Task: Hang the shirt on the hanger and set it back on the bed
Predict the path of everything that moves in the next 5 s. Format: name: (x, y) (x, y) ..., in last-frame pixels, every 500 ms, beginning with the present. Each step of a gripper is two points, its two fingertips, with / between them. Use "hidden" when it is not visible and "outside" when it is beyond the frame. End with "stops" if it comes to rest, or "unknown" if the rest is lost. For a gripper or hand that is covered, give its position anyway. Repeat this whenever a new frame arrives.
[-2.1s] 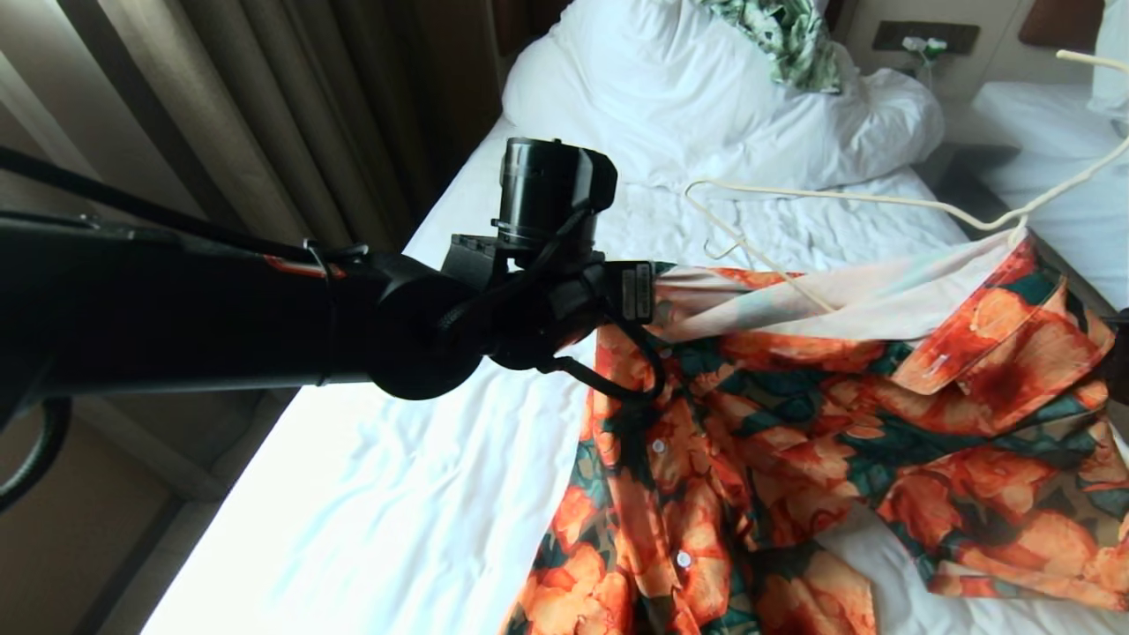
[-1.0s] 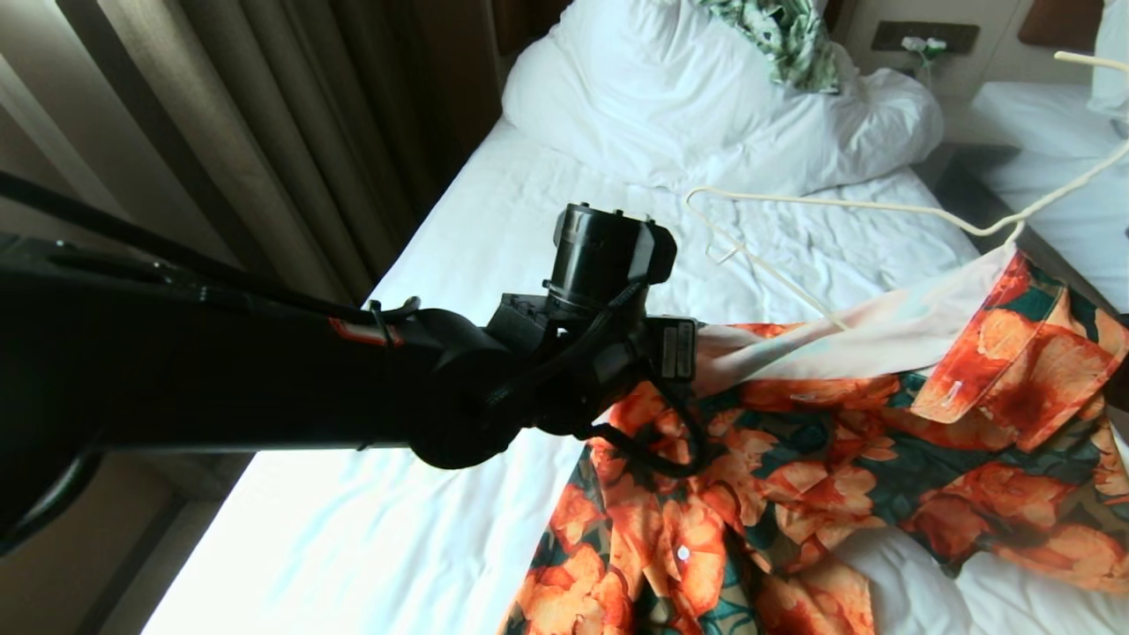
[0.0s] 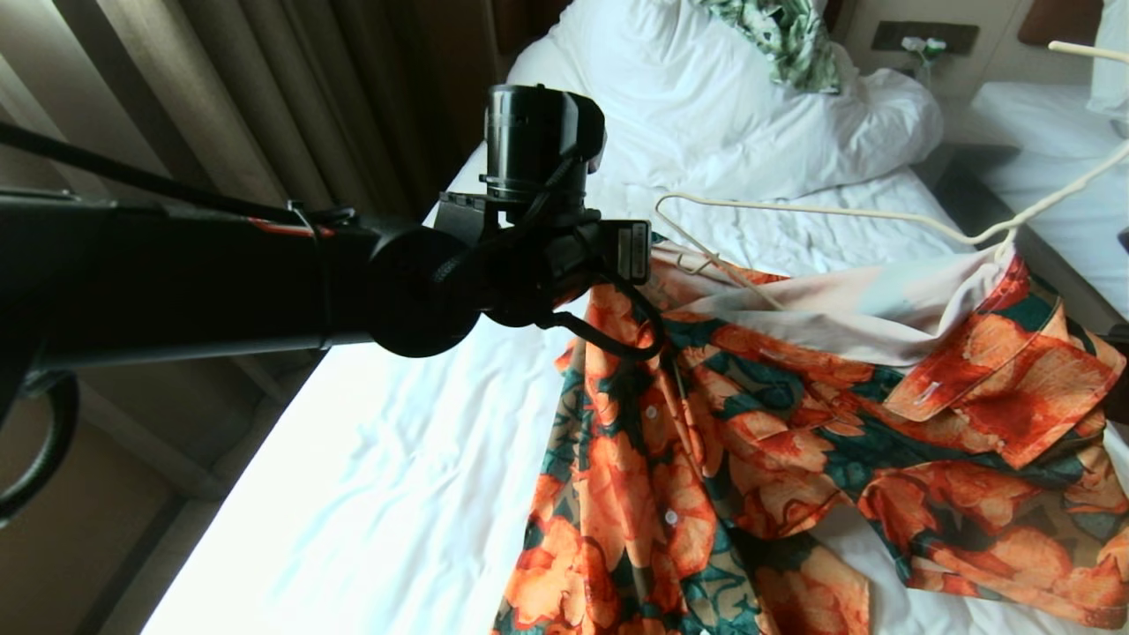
orange floral shirt: (794, 459) (780, 446) (784, 438) (791, 429) (792, 419) (793, 409) (796, 399) (803, 388) (808, 388) stops
cream wire hanger: (944, 268) (933, 261) (932, 244) (933, 228) (926, 225) (920, 222) (917, 220) (918, 221) (923, 226) (928, 234) (932, 236)
robot's left gripper: (611, 240)/(613, 240) (625, 183)/(627, 183) (666, 143)/(668, 143) (662, 156)/(664, 156) (719, 167)/(722, 168) (865, 207)/(868, 207) (989, 236)/(993, 237) (1113, 306)/(1119, 307) (1075, 305)/(1110, 317) (1021, 355)/outside (991, 449)/outside
robot's right gripper: (967, 365)/(963, 364) (957, 364)/(953, 363) (963, 337)/(958, 337) (967, 327)/(962, 326) (957, 321)/(953, 321) (944, 315)/(939, 314) (946, 314)/(940, 313) (955, 340)/(949, 338) (965, 351)/(958, 348) (962, 345)/(956, 342) (965, 337)/(959, 335)

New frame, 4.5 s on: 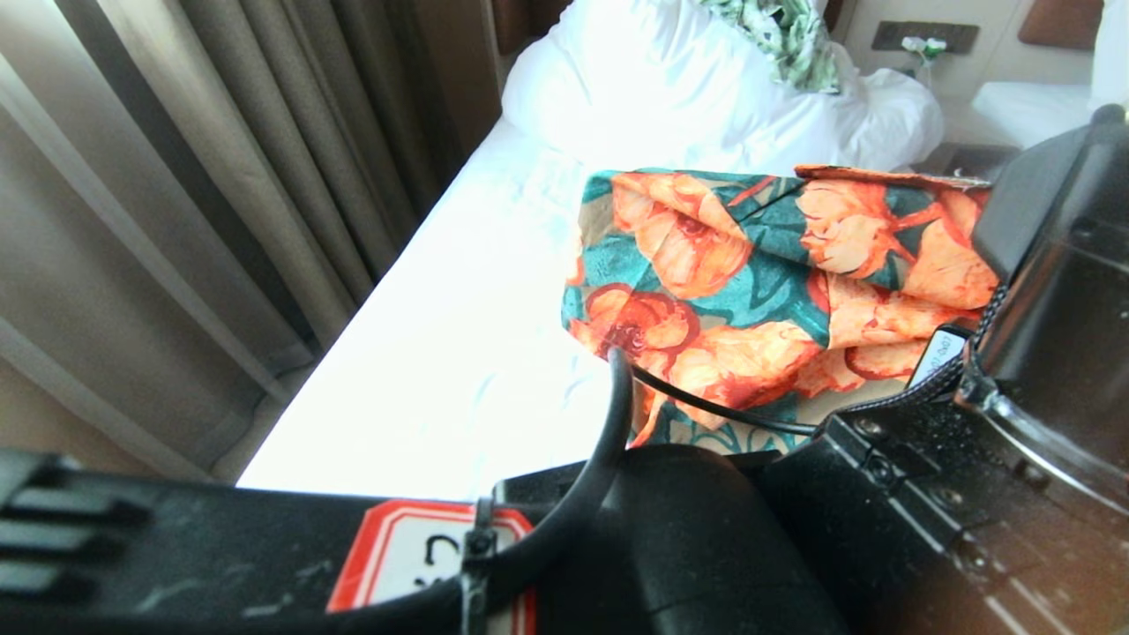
robot's left gripper: (1017, 363)/outside (989, 453)/outside (952, 433)/outside (901, 409)/(1082, 508) (894, 423)/(985, 473) (899, 442)/(902, 443) (883, 430)/(886, 431) (875, 333)/(906, 342) (863, 208)/(987, 244) (843, 198)/(968, 257) (846, 167)/(995, 229)
robot's right gripper: (962, 345)/(956, 342) (966, 336)/(960, 334) (961, 334)/(956, 332) (958, 327)/(953, 325) (960, 313)/(956, 312) (961, 308)/(958, 307) (964, 306)/(961, 305) (954, 311)/(951, 310) (950, 312)/(947, 311) (952, 312)/(948, 311) (940, 317)/(936, 316)

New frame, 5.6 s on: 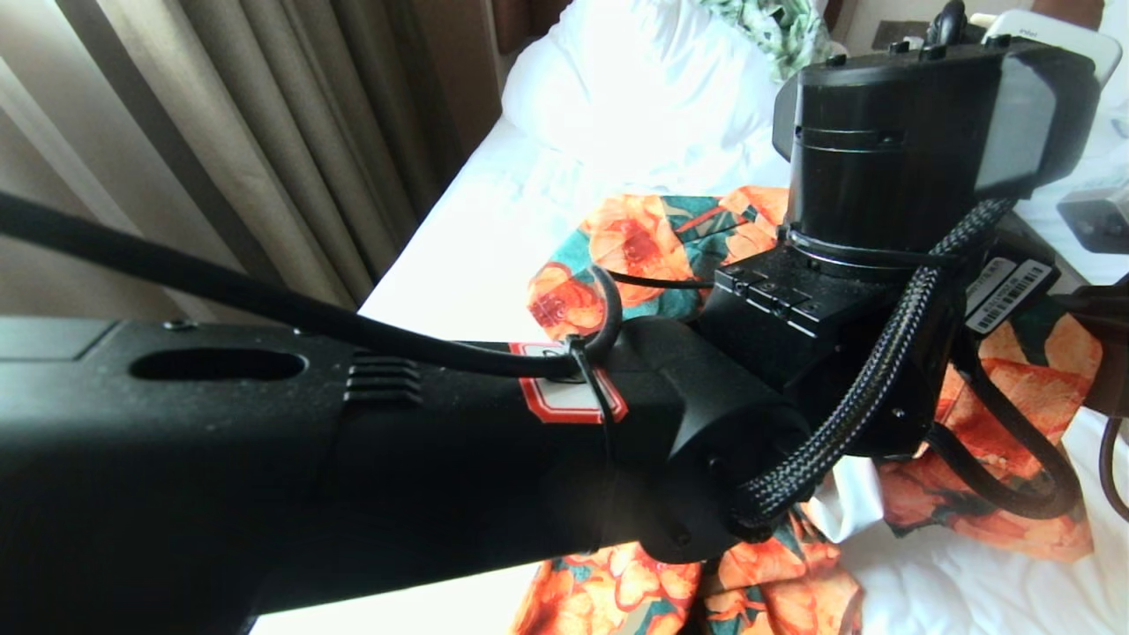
orange floral shirt: (788, 406) (786, 406) (788, 414) (791, 423) (796, 438) (791, 440) (787, 441) (788, 444) (788, 448) (766, 415) (731, 381)
cream wire hanger: (866, 240) (865, 240) (868, 248) (866, 257) (856, 271) (843, 267) (832, 264) (826, 263) (821, 261) (758, 222) (705, 190)
robot's left gripper: (855, 172)/(1009, 239) (870, 159)/(995, 212) (926, 187)/(935, 191) (921, 180)/(931, 184) (859, 172)/(867, 176) (767, 149)/(774, 151) (841, 167)/(849, 170) (959, 204)/(970, 207) (865, 154)/(874, 157) (771, 103)/(779, 104) (720, 75)/(728, 77)
robot's right gripper: (909, 345)/(905, 344) (909, 350)/(905, 348) (910, 349)/(905, 347) (915, 357)/(896, 347) (961, 338)/(909, 314) (1006, 325)/(951, 291) (986, 325)/(921, 299) (940, 311)/(868, 312) (939, 314)/(865, 315) (959, 304)/(883, 304) (979, 295)/(903, 290)

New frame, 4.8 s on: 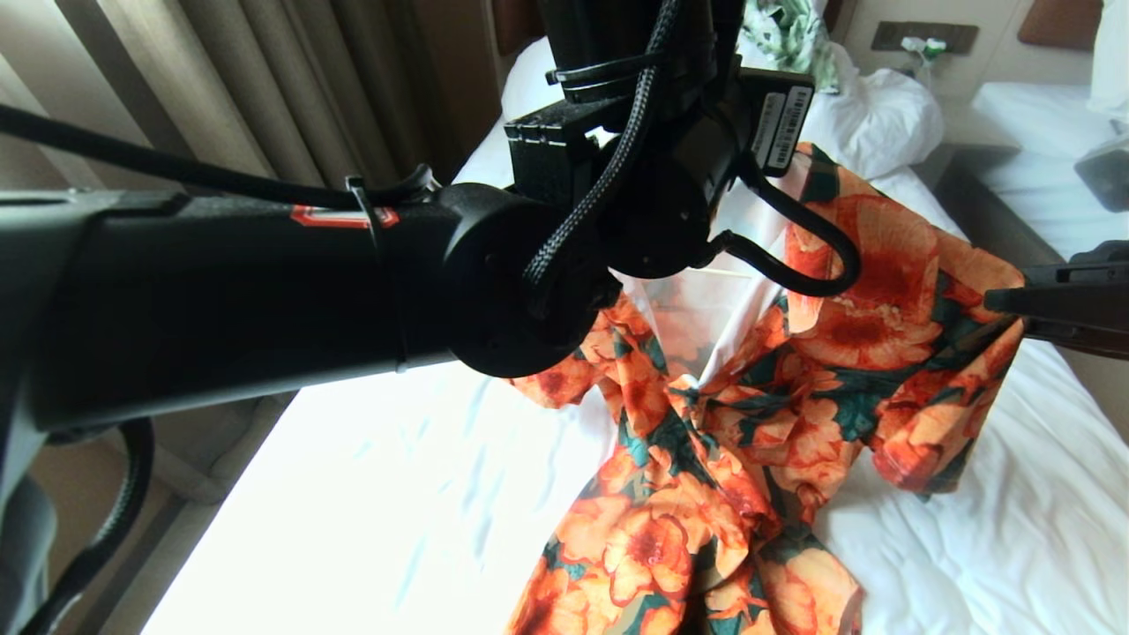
orange floral shirt: (741, 385) (716, 375) (641, 353) (592, 348) (595, 321) (579, 297) (572, 276) (584, 268) (586, 271) stops
cream wire hanger: (720, 194) (682, 184) (599, 153) (540, 136) (552, 112) (540, 106) (529, 100) (550, 92) (550, 95) (553, 100) (555, 105)
robot's left gripper: (728, 81)/(736, 82) (695, 73)/(703, 74) (579, 55)/(585, 56) (519, 34)/(526, 34) outside outside outside outside outside outside outside
robot's right gripper: (974, 298)/(897, 296) (984, 282)/(935, 278) (1019, 262)/(1018, 261) (1002, 302)/(1001, 302) (1029, 271)/(1028, 271) (1082, 182)/(1080, 182) outside outside/(1116, 43) (989, 131)/(932, 174) (910, 251)/(889, 232) (845, 262)/(857, 229)

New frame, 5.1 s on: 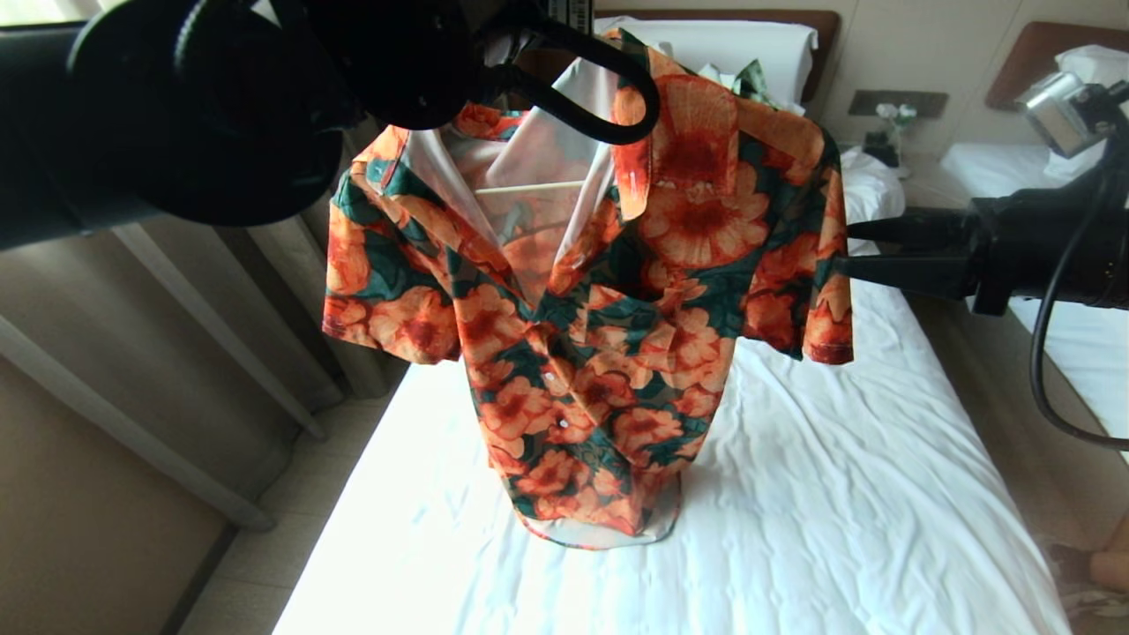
orange floral shirt: (587, 279) (588, 277) (594, 277) (610, 284) (617, 293) (615, 292) (605, 288) stops
robot's right gripper: (832, 263)/(848, 229) (791, 264)/(810, 240) (816, 256)/(817, 256) (873, 267)/(873, 267) (891, 285)/(891, 284) (888, 288)/(897, 278) (972, 300)/(985, 282) (1048, 391)/(1048, 390) (1015, 497)/(1015, 496) (995, 520)/(995, 519) (969, 427)/(969, 426)

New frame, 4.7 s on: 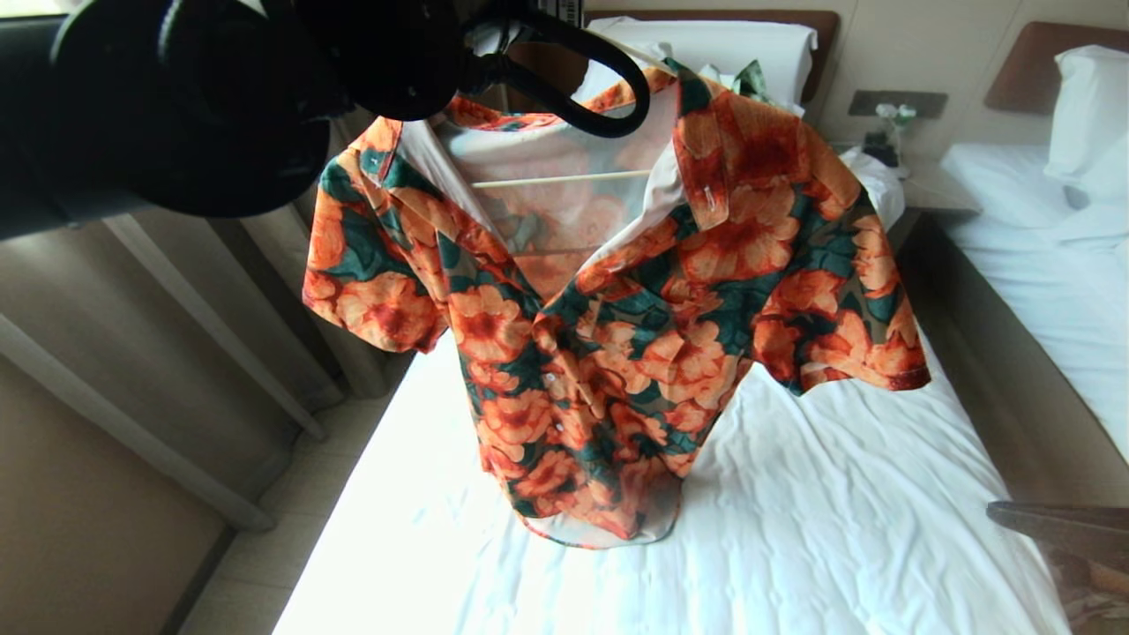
orange floral shirt: (605, 289) (605, 293) (605, 296) (603, 293) (596, 291) (591, 287) (596, 279) (596, 282) (593, 278) (590, 275) (578, 296)
cream wire hanger: (550, 99) (553, 105) (555, 110) (554, 106) (553, 102) (553, 97) (558, 90) (585, 100) (595, 99) (606, 98) (629, 114)
robot's right gripper: (986, 510)/(986, 509) (911, 336)/(911, 335) (754, 233)/(754, 234) (708, 233)/(729, 237) (631, 223)/(679, 220) (613, 227)/(642, 225) (669, 193)/(670, 193) (818, 164)/(820, 165) (856, 195)/(857, 196) (830, 221)/(841, 228) (829, 255)/(867, 272)

